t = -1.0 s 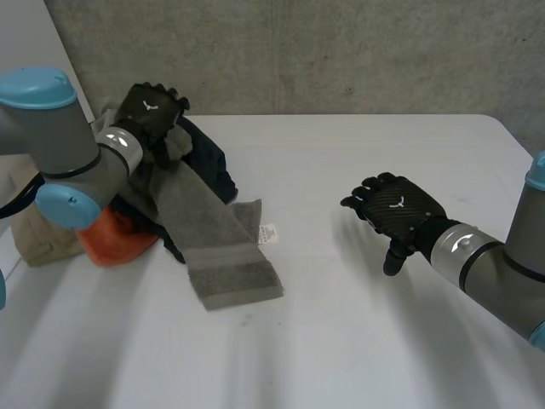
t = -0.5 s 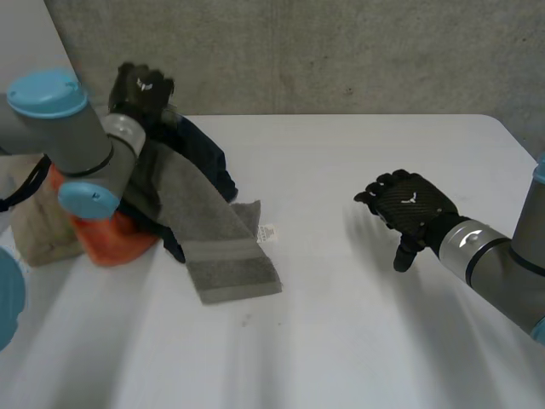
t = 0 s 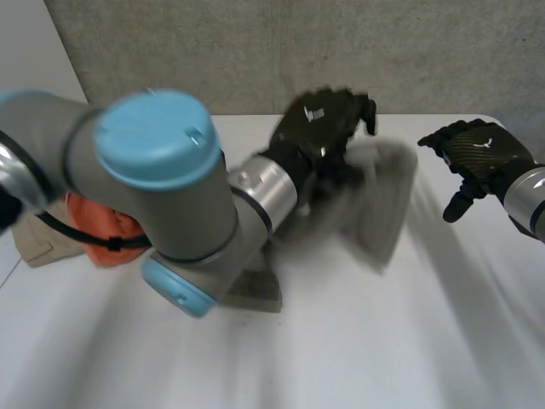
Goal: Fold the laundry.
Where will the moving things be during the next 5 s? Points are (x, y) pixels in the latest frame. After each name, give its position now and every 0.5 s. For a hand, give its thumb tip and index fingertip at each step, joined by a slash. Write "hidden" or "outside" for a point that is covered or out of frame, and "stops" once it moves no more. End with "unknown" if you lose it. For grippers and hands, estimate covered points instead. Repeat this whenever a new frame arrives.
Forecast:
gray towel: (311, 222) (302, 235) (293, 249) (288, 257) (288, 257) (295, 259) (292, 257) (290, 255) (295, 252) (342, 234) (367, 121)
dark navy garment: (170, 179) (153, 170) (136, 162) (92, 147) (98, 149) (160, 218) (145, 198) (130, 177) (124, 199) (129, 210) (129, 210)
orange towel: (107, 211) (90, 203) (72, 194) (21, 183) (21, 177) (56, 172) stops
beige garment: (58, 210) (63, 207) (69, 204) (68, 187) (68, 187) (26, 196) (26, 196) (26, 196) hidden (26, 196) (26, 196)
left black-gloved robot hand: (356, 177)/(372, 130) (278, 188)/(289, 145) (200, 198)/(206, 160) (104, 196)/(104, 160) (95, 169)/(100, 132) (211, 245)/(232, 193) (162, 216)/(173, 174) (112, 186)/(115, 155) (104, 136)/(132, 88) (177, 215)/(192, 170) (206, 120)/(214, 92)
right black-gloved robot hand: (448, 218)/(419, 143) (416, 245)/(390, 185) (385, 273)/(361, 227) (364, 287)/(340, 250) (369, 297)/(336, 239) (387, 302)/(339, 232) (386, 290)/(349, 236) (386, 279)/(359, 240) (398, 264)/(373, 226) (443, 218)/(421, 181) (480, 124)/(477, 92)

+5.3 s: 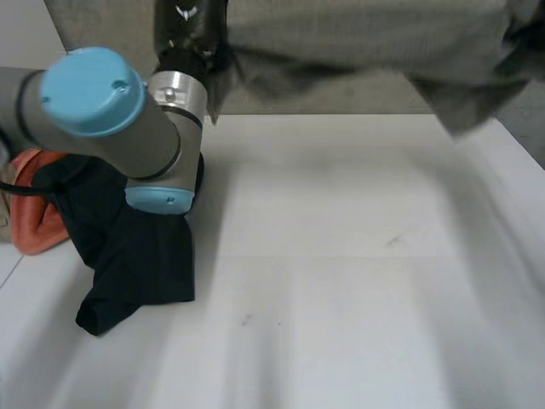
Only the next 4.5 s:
gray towel: (381, 53) (358, 142) (334, 232) (349, 184) (364, 133) (356, 71) (332, 193) (339, 194) (337, 190) (336, 186)
left black-gloved robot hand: (223, 63)/(227, 44) (221, 148)/(231, 108) (218, 233)/(234, 172) (249, 223)/(269, 161) (233, 105)/(245, 71) (204, 75)/(211, 58) (210, 239)/(221, 217) (187, 210)/(198, 186) (188, 208)/(198, 183) (189, 207)/(199, 181)
right black-gloved robot hand: (502, 68)/(511, 38) (474, 168)/(463, 122) (445, 268)/(416, 205) (444, 126)/(431, 107) (489, 37)/(483, 20) (513, 48)/(508, 27) (464, 236)/(451, 213) (474, 237)/(466, 206) (470, 226)/(460, 201) (466, 214)/(455, 196)

